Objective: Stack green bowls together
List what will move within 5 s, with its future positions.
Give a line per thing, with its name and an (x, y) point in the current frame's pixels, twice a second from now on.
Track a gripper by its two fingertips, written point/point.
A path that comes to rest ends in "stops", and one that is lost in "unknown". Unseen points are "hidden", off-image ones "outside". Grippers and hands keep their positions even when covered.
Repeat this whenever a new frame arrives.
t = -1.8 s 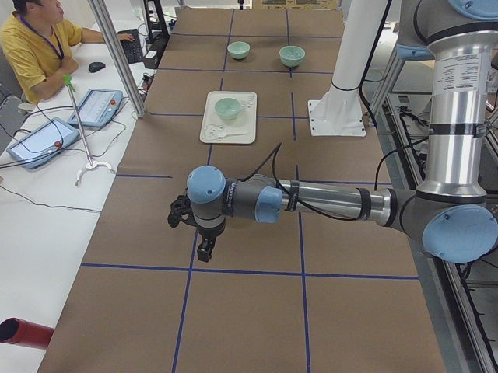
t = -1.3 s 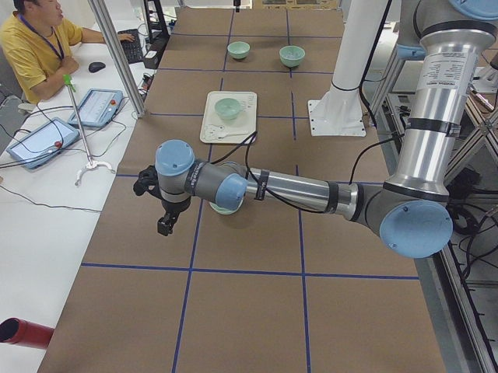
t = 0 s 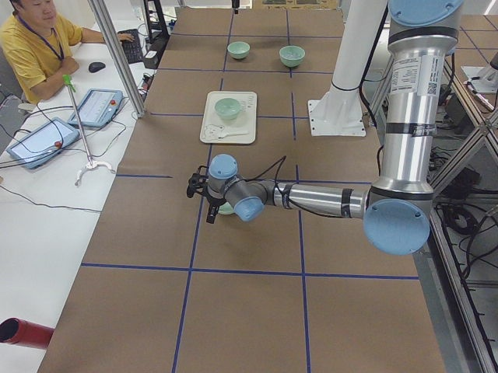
light green bowl: (226, 203) (218, 182) (211, 160) (206, 140) (215, 124) (223, 108) (227, 104) stops
robot's left gripper: (211, 221)/(217, 203) (216, 219)/(219, 210) (216, 200)/(216, 199) (200, 144)/(201, 143) (215, 110)/(215, 109) (227, 110)/(227, 109) (228, 114)/(228, 113) (228, 116)/(228, 113) (211, 127)/(214, 113) (171, 189)/(186, 172) (177, 252)/(193, 228)
robot's right gripper: (235, 15)/(232, 9) (235, 15)/(233, 9) (235, 15)/(233, 9) (235, 15)/(232, 9) (235, 15)/(232, 9) (235, 15)/(232, 9) (235, 15)/(232, 9) (235, 15)/(232, 9) (235, 17)/(232, 11) (235, 21)/(232, 15) (235, 30)/(234, 24)

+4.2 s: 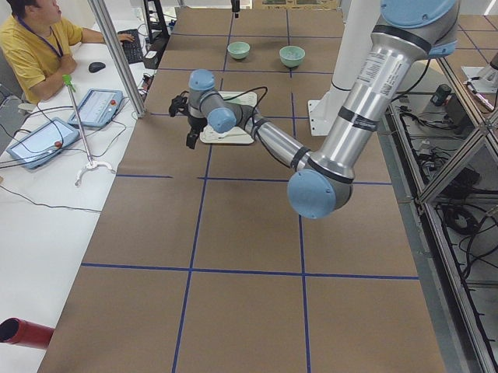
light green bowl: (238, 51) (238, 51) (238, 51) (238, 51) (234, 51) (226, 52) (224, 77) (226, 91) (229, 102) stops
robot's left gripper: (191, 148)/(200, 133) (166, 227)/(183, 207) (183, 259)/(199, 234) (185, 258)/(199, 233) (187, 257)/(201, 231) (196, 261)/(208, 235) (205, 258)/(215, 231) stops
robot's right gripper: (235, 19)/(232, 13) (235, 25)/(233, 19) (235, 39)/(234, 33) (237, 50)/(236, 45) (236, 48)/(235, 48) (225, 48)/(225, 48) (223, 70)/(223, 70) (228, 94)/(228, 94) (229, 96)/(229, 96) (228, 98)/(229, 92) (218, 72)/(218, 63)

